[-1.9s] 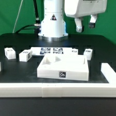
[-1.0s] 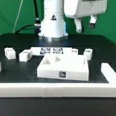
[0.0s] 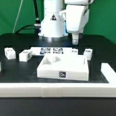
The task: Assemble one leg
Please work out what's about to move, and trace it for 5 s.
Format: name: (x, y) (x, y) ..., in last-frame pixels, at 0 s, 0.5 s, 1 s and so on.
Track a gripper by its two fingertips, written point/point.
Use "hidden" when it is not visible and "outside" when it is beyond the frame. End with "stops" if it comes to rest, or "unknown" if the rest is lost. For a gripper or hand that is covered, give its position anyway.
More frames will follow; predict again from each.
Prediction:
white square tabletop: (64, 67) (64, 67) (64, 67) (64, 67) (64, 67) (63, 67) (68, 70) (79, 73) (83, 75) stops
gripper: (76, 43)/(79, 38) (76, 44)/(78, 39) (67, 53)/(68, 47) (62, 63)/(64, 56) (63, 61)/(64, 58) (63, 59)/(63, 59) (64, 60)/(64, 59) (73, 64)/(73, 64) (75, 66)/(75, 66) (76, 68)/(75, 64) (76, 70)/(74, 63)

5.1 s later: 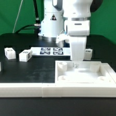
gripper: (76, 69)/(74, 62) (75, 50)/(75, 46) (73, 49)/(76, 45) (71, 48)/(83, 45) (70, 48)/(86, 46) (76, 47)/(92, 47) (76, 48)/(92, 48) (79, 45)/(94, 44) (81, 46)/(96, 46) (82, 49)/(97, 50) (83, 51)/(98, 52)

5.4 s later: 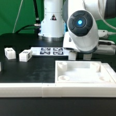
white table leg with tags: (88, 54) (88, 54) (88, 48) (88, 44) (83, 45) (80, 44) (83, 43) (90, 42) (97, 41) (101, 43) (103, 45)
gripper: (85, 52)/(96, 53) (87, 52)/(93, 52) (86, 49)/(92, 49) (85, 41)/(92, 40) (80, 49)/(87, 49) (76, 43)/(84, 42) (78, 44)/(85, 43) (87, 43)/(96, 42) (88, 43)/(97, 42) (97, 46)/(106, 44) (97, 47)/(106, 45)

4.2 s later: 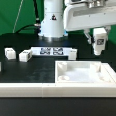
white table leg with tags: (99, 41) (102, 44) (104, 47) (105, 53) (104, 62) (105, 63) (105, 66) (104, 66) stops
gripper: (94, 42)/(103, 41) (97, 46)/(106, 45) (96, 48)/(106, 47) (98, 55)/(108, 53) (98, 63)/(107, 62) (99, 64)/(108, 63) (98, 68)/(108, 67) (94, 68)/(111, 66) (92, 68)/(113, 66) (91, 57)/(113, 54) (92, 60)/(114, 55)

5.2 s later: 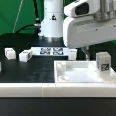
white table leg with tags: (103, 67) (104, 67) (105, 67) (104, 67) (104, 67) (106, 67) stops
gripper: (92, 59)/(115, 54) (96, 62)/(115, 57) (101, 61)/(111, 59) (99, 61)/(110, 60) (98, 60)/(108, 62) (100, 58)/(106, 62) (94, 58)/(113, 63) (92, 62)/outside (95, 63)/outside (101, 62)/(112, 60) (100, 61)/(111, 62)

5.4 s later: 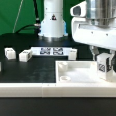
gripper: (100, 61)/(109, 63) (102, 59)/(107, 63) (97, 58)/(114, 65) (93, 61)/outside (93, 63)/outside (99, 62)/(111, 61) (100, 62)/(110, 63) (102, 61)/(108, 65) (103, 61)/(106, 65) (98, 59)/(115, 66) (94, 61)/outside

